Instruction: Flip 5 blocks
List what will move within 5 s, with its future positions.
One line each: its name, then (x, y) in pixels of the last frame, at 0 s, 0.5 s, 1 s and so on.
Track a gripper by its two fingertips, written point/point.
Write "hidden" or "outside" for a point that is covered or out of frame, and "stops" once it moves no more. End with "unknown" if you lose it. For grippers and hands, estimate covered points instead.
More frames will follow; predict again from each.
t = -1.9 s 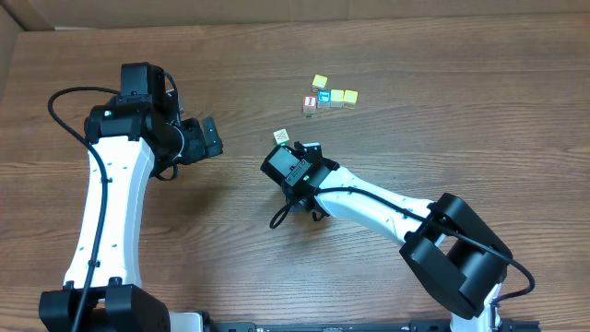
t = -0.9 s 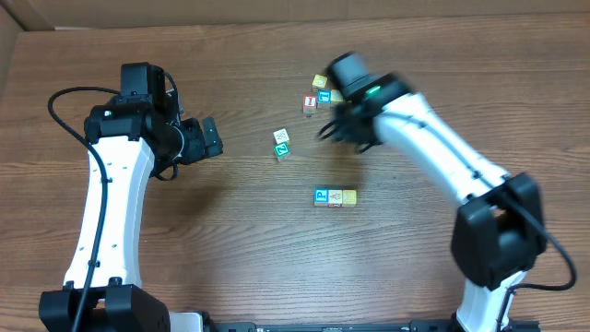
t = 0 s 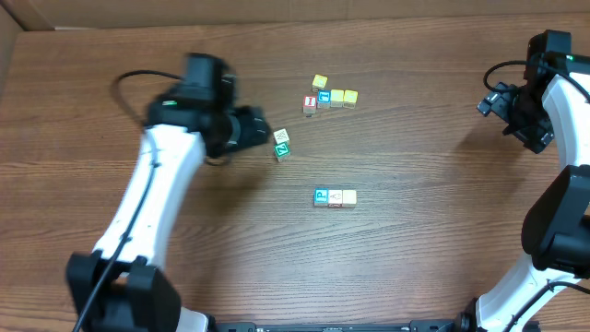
robot's left gripper: (236, 142)/(267, 132) (272, 151)/(295, 145) (270, 159)/(291, 154) (273, 155)/(291, 150) (272, 154)/(290, 149) (274, 155)/(287, 152) (276, 155)/(288, 152) (275, 153)/(287, 151) (276, 153)/(286, 152) (271, 159)/(283, 157) (272, 149)/(293, 149)

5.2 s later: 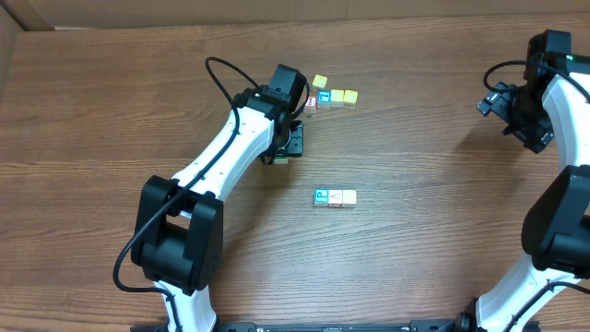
green Z letter block: (281, 155) hidden hidden hidden hidden hidden (285, 175) (294, 185) (299, 192) (300, 195) (300, 197)
robot's left gripper: (272, 149)/(294, 149) (270, 154)/(290, 154) (273, 153)/(288, 152) (274, 156)/(286, 155) (275, 156)/(284, 156) (273, 158)/(281, 158) (286, 172)/(293, 172) (291, 188)/(298, 188) (294, 193)/(301, 193) stops

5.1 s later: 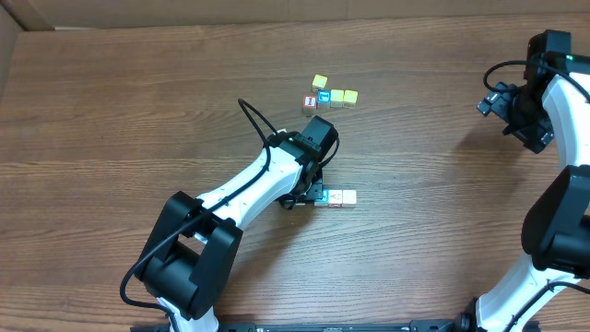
robot's left gripper: (294, 197)/(303, 196) (285, 190)/(302, 189) (276, 184)/(276, 184) (283, 200)/(283, 200) (293, 199)/(293, 199) (296, 196)/(297, 196) (294, 196)/(294, 196) (305, 165)/(305, 165) (309, 180)/(309, 180) (307, 185)/(307, 185) (308, 185)/(308, 185)

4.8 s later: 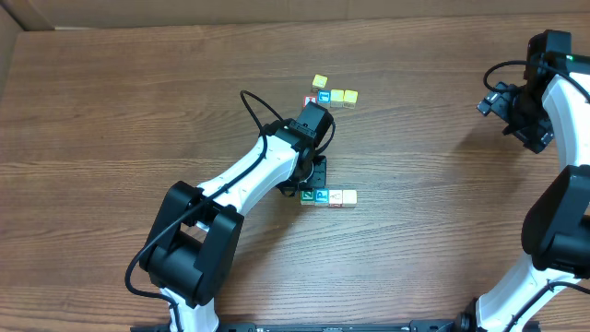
robot's left gripper: (308, 185)/(308, 185) (307, 187)/(307, 187) (306, 179)/(306, 179) (289, 185)/(289, 185) (295, 197)/(295, 197) (296, 198)/(296, 198) (294, 195)/(294, 195) (276, 128)/(303, 127) (274, 132)/(298, 129) (268, 135)/(285, 133) (273, 135)/(287, 132)

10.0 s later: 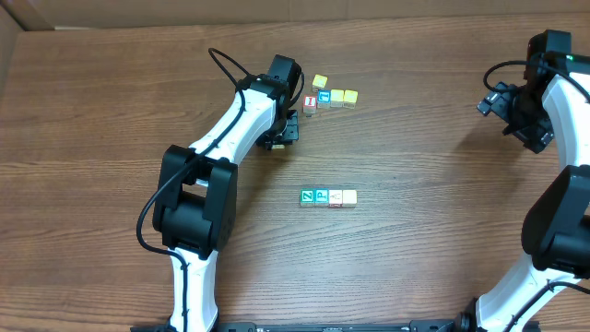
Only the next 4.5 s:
white picture block with yellow side: (278, 141) (278, 141) (278, 141) (275, 145) (271, 150) (271, 160) (281, 184) (287, 197) stops
robot's left gripper: (272, 140)/(283, 140) (273, 138)/(283, 138) (272, 141)/(283, 140) (274, 142)/(280, 142) (270, 150)/(273, 150) (270, 158)/(274, 158) (283, 191)/(287, 191) (284, 199)/(289, 199) (276, 198)/(298, 196) (270, 183)/(286, 182)

